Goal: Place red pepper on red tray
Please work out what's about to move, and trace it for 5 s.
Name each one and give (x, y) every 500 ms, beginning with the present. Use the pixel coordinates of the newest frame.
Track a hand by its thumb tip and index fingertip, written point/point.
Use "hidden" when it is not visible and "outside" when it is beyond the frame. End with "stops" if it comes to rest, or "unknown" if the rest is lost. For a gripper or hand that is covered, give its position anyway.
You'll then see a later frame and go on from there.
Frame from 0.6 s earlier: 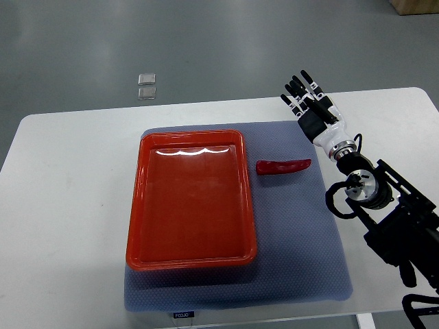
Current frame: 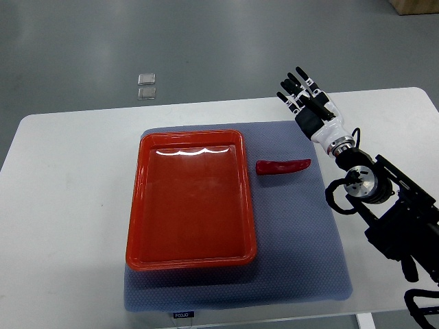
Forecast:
red pepper: (283, 167) (283, 167) (283, 167) (283, 167) (283, 167) (279, 150) (274, 130) (258, 120) (200, 148) (201, 158) (206, 170)
black and white robot hand: (289, 80)/(298, 68) (285, 126)/(276, 102) (280, 171)/(254, 136) (277, 177)/(256, 145) (276, 180)/(258, 155) (273, 163)/(256, 141) (268, 142)/(254, 122) (253, 130)/(240, 112) (196, 158)/(183, 141) (196, 167)/(184, 152) (200, 180)/(188, 164)

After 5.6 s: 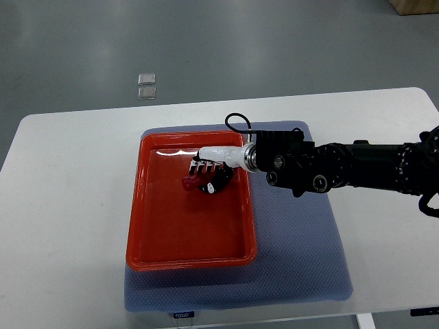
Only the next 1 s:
black and white robot hand: (202, 188)/(191, 173) (200, 191)/(181, 164) (178, 157)/(165, 120)

